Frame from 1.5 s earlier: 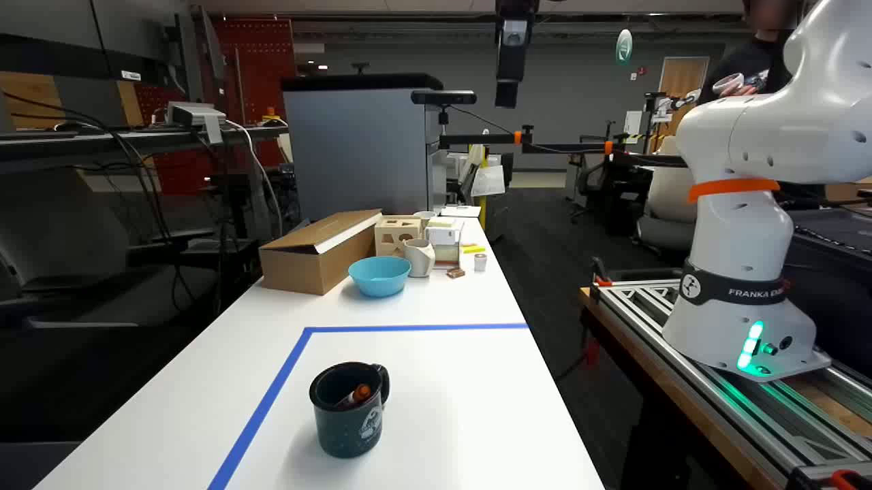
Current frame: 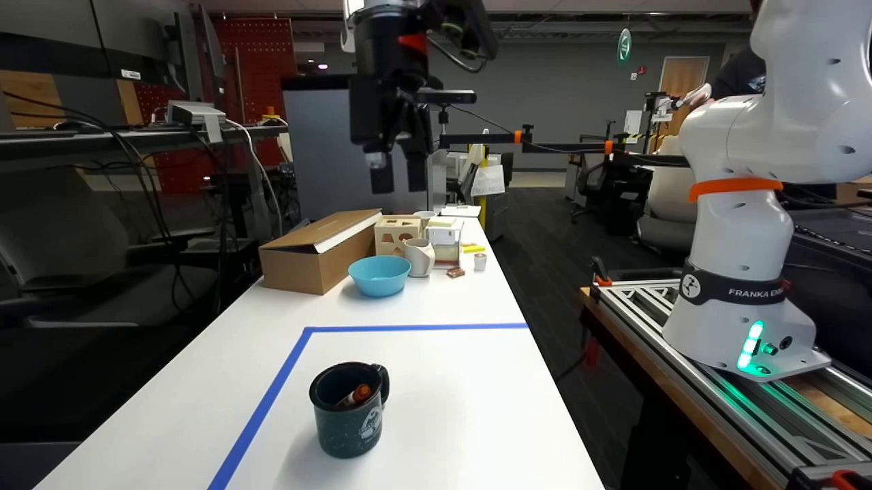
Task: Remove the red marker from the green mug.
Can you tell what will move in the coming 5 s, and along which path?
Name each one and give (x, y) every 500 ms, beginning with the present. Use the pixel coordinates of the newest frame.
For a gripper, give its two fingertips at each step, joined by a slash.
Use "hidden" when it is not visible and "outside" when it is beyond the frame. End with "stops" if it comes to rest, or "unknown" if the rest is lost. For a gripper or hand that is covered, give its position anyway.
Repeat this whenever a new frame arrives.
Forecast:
gripper: (418, 191)/(388, 194) (359, 235)/(309, 244) (341, 283)/(284, 301) (348, 310)/(292, 334) (351, 316)/(295, 341) (363, 343)/(308, 372) (367, 349)/(316, 381) (362, 360)/(313, 391) (351, 381)/(315, 405) (342, 393)/(318, 408) (333, 394)/(308, 409)

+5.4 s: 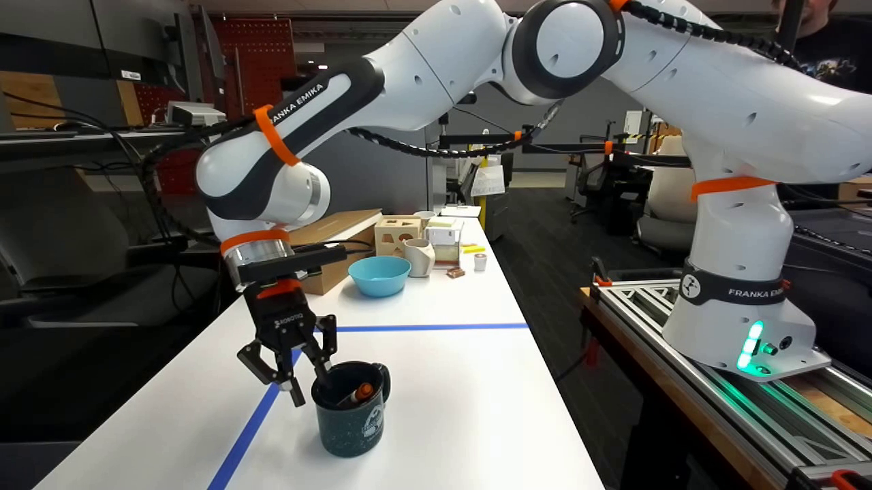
gripper: (329, 391)/(304, 405) (335, 382)/(312, 395) (344, 381)/(318, 396) (350, 381)/(328, 396) (347, 378)/(321, 394) (354, 355)/(332, 367) (382, 344)/(355, 362) (383, 356)/(366, 369) (386, 365)/(364, 382) (379, 374)/(359, 390) (380, 380)/(359, 398)

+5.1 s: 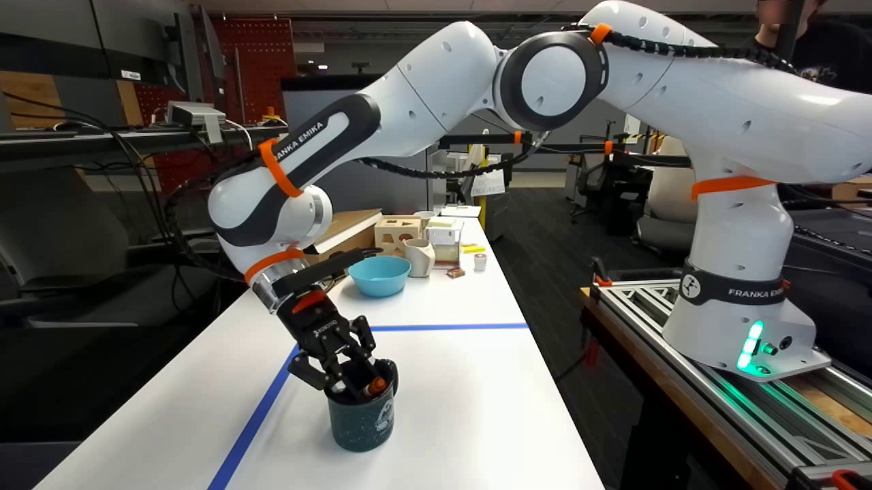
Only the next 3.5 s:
red marker: (361, 397) (356, 396) (345, 362) (352, 322) (360, 324) (363, 344) (346, 358) (330, 371)
gripper: (379, 382)/(360, 400) (372, 389)/(364, 397) (360, 357)/(351, 364) (366, 317)/(358, 323) (373, 324)/(365, 329) (374, 345)/(365, 350) (384, 340)/(356, 358) (394, 302)/(357, 322)

